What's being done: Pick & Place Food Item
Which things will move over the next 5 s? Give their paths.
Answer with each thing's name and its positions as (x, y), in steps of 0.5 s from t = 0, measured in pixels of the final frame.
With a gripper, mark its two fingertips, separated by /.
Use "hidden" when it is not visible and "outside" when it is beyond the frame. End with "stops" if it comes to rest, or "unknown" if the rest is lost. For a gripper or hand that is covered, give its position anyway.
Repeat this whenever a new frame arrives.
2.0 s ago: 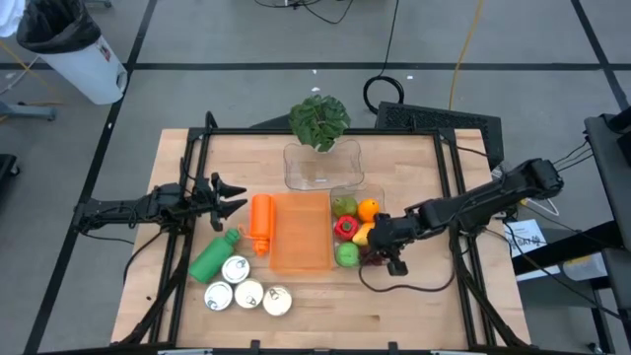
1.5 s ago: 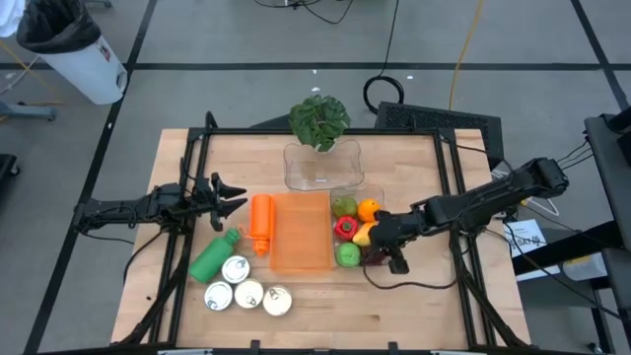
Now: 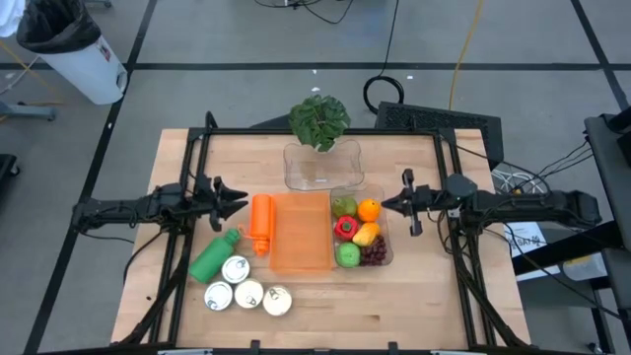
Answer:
green bottle: (213, 256) (213, 256) (213, 256) (213, 256) (212, 256) (211, 254) (211, 251) (214, 244) (215, 239) stops
robot's left gripper: (247, 194)/(247, 202) (235, 200)/(242, 209) (208, 242)/(224, 253) (207, 252)/(224, 259) (205, 251)/(223, 258) (207, 251)/(223, 254) (206, 248)/(220, 250) (210, 235)/(221, 237) (202, 246)/(216, 248) (209, 248)/(231, 249) (210, 245)/(230, 246)

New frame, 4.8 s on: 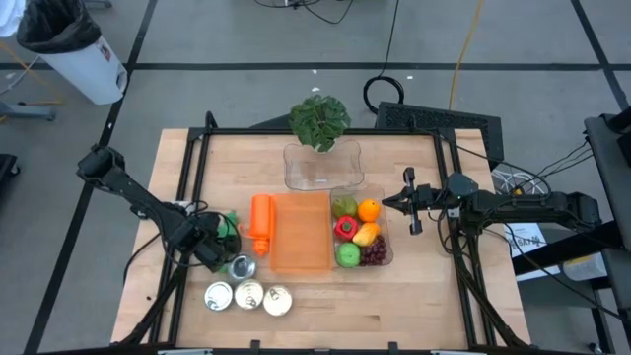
green bottle: (219, 242) (218, 237) (221, 224) (231, 198) (260, 171) (287, 160) (304, 161) (321, 162) (324, 169) stops
robot's left gripper: (209, 246)/(230, 247) (208, 243)/(228, 244) (216, 239)/(226, 239) (227, 208)/(235, 210) (258, 164)/(265, 171) (295, 138)/(300, 148) (320, 153)/(323, 163) (318, 156)/(320, 168) (313, 144)/(318, 162) (280, 153)/(292, 168) (255, 197)/(272, 207)

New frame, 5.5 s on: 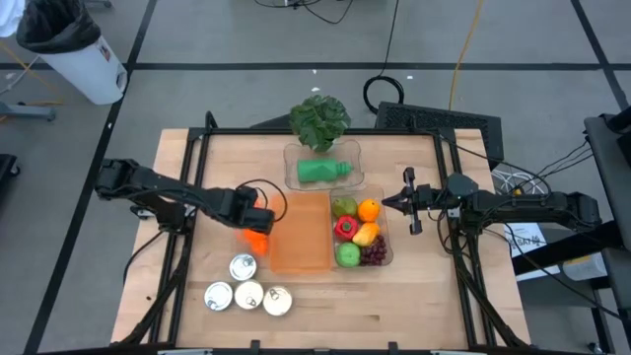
orange bottle: (254, 224) (245, 222) (243, 223) (246, 222) (249, 219) (252, 215) (251, 211) (246, 211) (242, 210) (233, 202) (252, 184)
robot's left gripper: (241, 215)/(259, 220) (243, 192)/(259, 201) (252, 220)/(252, 240) (262, 224)/(251, 241) (265, 230)/(253, 245) (266, 224)/(254, 239) (267, 216)/(254, 229) (269, 212)/(264, 224) (263, 211)/(261, 225) (251, 198)/(250, 211) (277, 172)/(282, 186)

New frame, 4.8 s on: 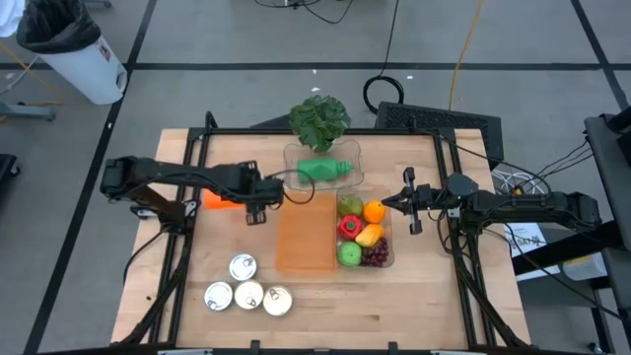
orange bottle: (230, 195) (277, 172) (306, 162) (317, 169) (319, 177) (325, 181) stops
robot's left gripper: (258, 187)/(260, 200) (305, 159)/(309, 174) (327, 141)/(333, 158) (338, 151)/(343, 167) (336, 162)/(342, 178) (331, 163)/(336, 175) (324, 156)/(328, 165) (273, 139)/(277, 149) (217, 123)/(220, 136) (201, 130)/(206, 139) (221, 152)/(226, 161)

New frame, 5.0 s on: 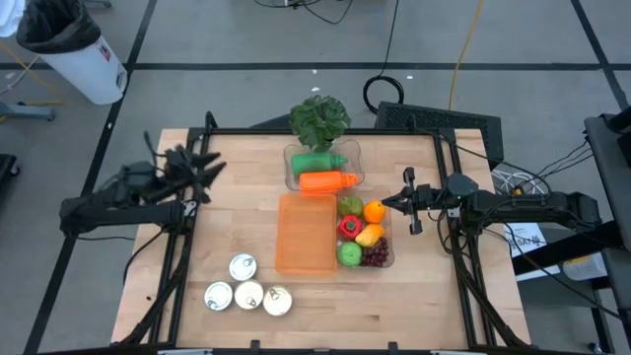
robot's left gripper: (221, 152)/(226, 161) (240, 177)/(240, 189) (249, 192)/(248, 201) (248, 189)/(248, 199) (248, 181)/(251, 188) (259, 220)/(258, 235) (233, 236)/(240, 252) (235, 237)/(241, 253) stops

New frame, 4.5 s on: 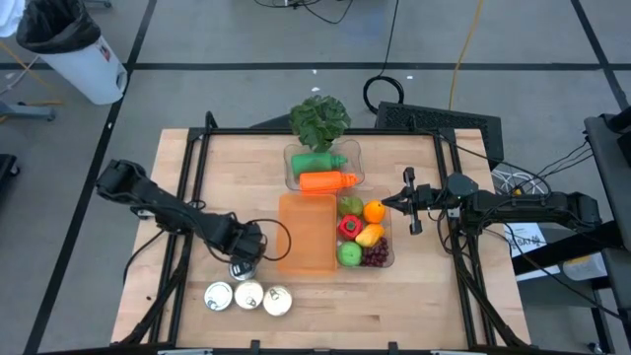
silver tin can: (243, 267) (246, 259) (249, 252) (252, 245) (255, 240) (256, 242) (256, 246) (255, 239) (254, 233) (253, 227) (253, 226)
robot's left gripper: (239, 241)/(243, 255) (238, 240)/(240, 255) (245, 233)/(245, 243) (253, 235)/(253, 236) (254, 228)/(254, 229) (252, 226)/(252, 226) (256, 220)/(260, 232) (254, 215)/(257, 229) (246, 210)/(249, 223) (245, 204)/(249, 216) (245, 187)/(250, 200)

